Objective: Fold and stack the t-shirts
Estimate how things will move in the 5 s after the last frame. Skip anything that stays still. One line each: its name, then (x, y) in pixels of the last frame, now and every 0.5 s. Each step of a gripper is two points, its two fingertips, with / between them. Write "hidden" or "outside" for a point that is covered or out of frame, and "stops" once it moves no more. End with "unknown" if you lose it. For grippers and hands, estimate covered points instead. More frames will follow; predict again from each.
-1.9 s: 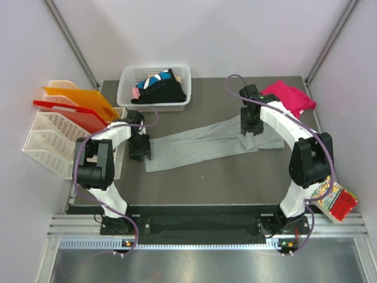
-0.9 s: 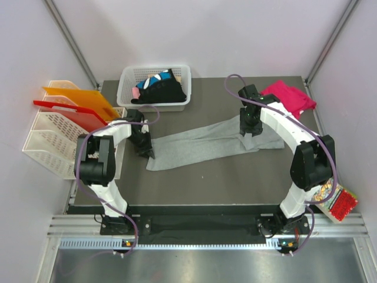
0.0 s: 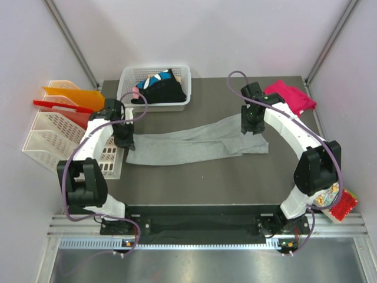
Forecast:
grey t-shirt: (201, 142) (210, 141) (217, 141) stops
robot's left gripper: (134, 149)/(134, 149) (160, 139)/(160, 139) (193, 143)/(193, 143) (202, 144)/(202, 144) (204, 137)/(204, 137) (197, 132)/(214, 139) (135, 112)/(154, 110) (144, 124)/(161, 121) (143, 126)/(160, 123) (144, 130)/(161, 127) (159, 142)/(175, 141)
robot's right gripper: (245, 133)/(253, 133) (248, 138)/(255, 138) (250, 137)/(258, 137) (251, 137)/(258, 138) (251, 140)/(258, 140) (250, 141)/(259, 141) (209, 139)/(217, 139) (189, 146)/(196, 145) (198, 135)/(204, 135) (209, 121)/(216, 121) (219, 124)/(227, 125)

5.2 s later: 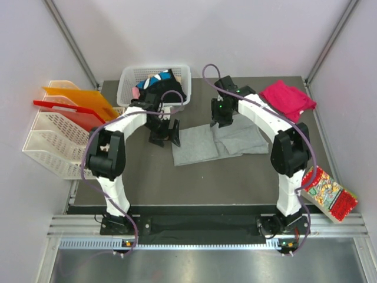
robot's left gripper: (164, 146)/(180, 145) (173, 116)/(188, 120) (173, 130)/(186, 139) (173, 132)/(186, 142) (179, 150)/(190, 160) (174, 152)/(188, 158) (112, 110)/(133, 113) (122, 131)/(142, 133) (124, 136)/(143, 140) stops
robot's right gripper: (212, 126)/(218, 127) (230, 135)/(237, 136) (249, 137)/(255, 138) (249, 139)/(255, 140) (246, 128)/(252, 128) (242, 119)/(249, 120) (203, 140)/(214, 135) (190, 174)/(199, 166) (180, 178)/(188, 170) (199, 177)/(206, 169) (194, 174)/(201, 166)

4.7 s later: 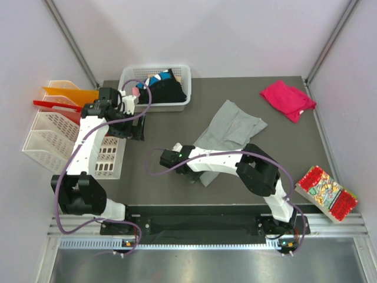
grey t-shirt: (222, 141) (222, 141) (222, 141) (222, 141) (211, 150) (200, 157) (204, 153) (207, 148) (209, 146) stops
robot's left gripper: (125, 137)/(144, 140) (125, 137)/(144, 140) (125, 137)/(144, 140) (125, 138)/(144, 140) (125, 139)/(144, 142) (124, 138)/(143, 141) (126, 137)/(145, 140) (128, 136)/(146, 139) (129, 137)/(147, 139) (130, 137)/(148, 140) (133, 135)/(151, 138)
robot's right gripper: (199, 175)/(206, 168) (193, 175)/(200, 167) (191, 177)/(198, 169) (195, 172)/(195, 172) (180, 173)/(180, 173) (175, 173)/(175, 173) (191, 150)/(191, 150) (211, 131)/(211, 131) (218, 128)/(219, 128) (223, 129)/(235, 127) (215, 113)/(229, 114)

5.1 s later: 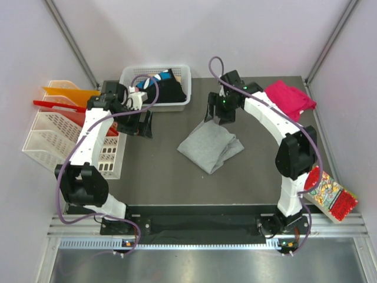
robot's left gripper: (134, 134)/(152, 137) (132, 135)/(150, 139) (132, 136)/(149, 140) (131, 138)/(149, 142) (129, 139)/(147, 144) (129, 139)/(147, 144) (128, 139)/(146, 144) (134, 140)/(151, 146) (174, 134)/(188, 144) (194, 138)/(207, 147) (193, 145)/(207, 154)
robot's right gripper: (206, 121)/(219, 123) (219, 143)/(229, 150) (210, 123)/(220, 130) (196, 136)/(203, 144) (191, 135)/(200, 142) (185, 162)/(195, 167) (186, 151)/(196, 156) (224, 126)/(234, 133) (231, 125)/(240, 132) (230, 127)/(237, 135) (216, 138)/(223, 145)

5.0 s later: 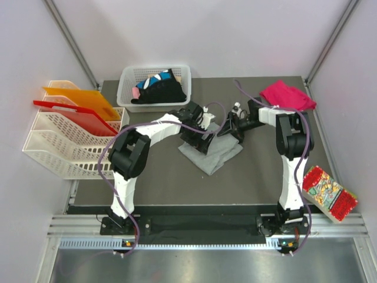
grey t-shirt: (210, 146) (208, 143) (221, 126) (259, 92) (287, 77) (289, 86) (285, 98) (286, 99) (288, 100) stops
robot's left gripper: (193, 145)/(206, 154) (193, 144)/(206, 153) (165, 133)/(180, 140) (150, 145)/(166, 152) (147, 150)/(163, 156) (147, 149)/(163, 155) (146, 149)/(163, 154) (143, 148)/(160, 155) (137, 149)/(154, 157) (137, 149)/(154, 156) (134, 151)/(151, 158)
robot's right gripper: (217, 137)/(223, 144) (214, 145)/(214, 146) (229, 111)/(229, 112) (266, 84)/(266, 85) (291, 75)/(291, 76) (287, 96)/(288, 97) (288, 81)/(304, 93) (288, 77)/(303, 91) (276, 90)/(284, 106) (273, 80)/(276, 96) (277, 74)/(277, 90)

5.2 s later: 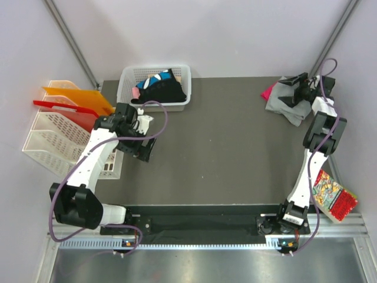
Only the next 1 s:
robot's left gripper: (130, 153)/(148, 161) (125, 155)/(144, 163) (126, 138)/(145, 147)
robot's right gripper: (278, 83)/(278, 98) (279, 78)/(279, 94) (237, 87)/(254, 92)

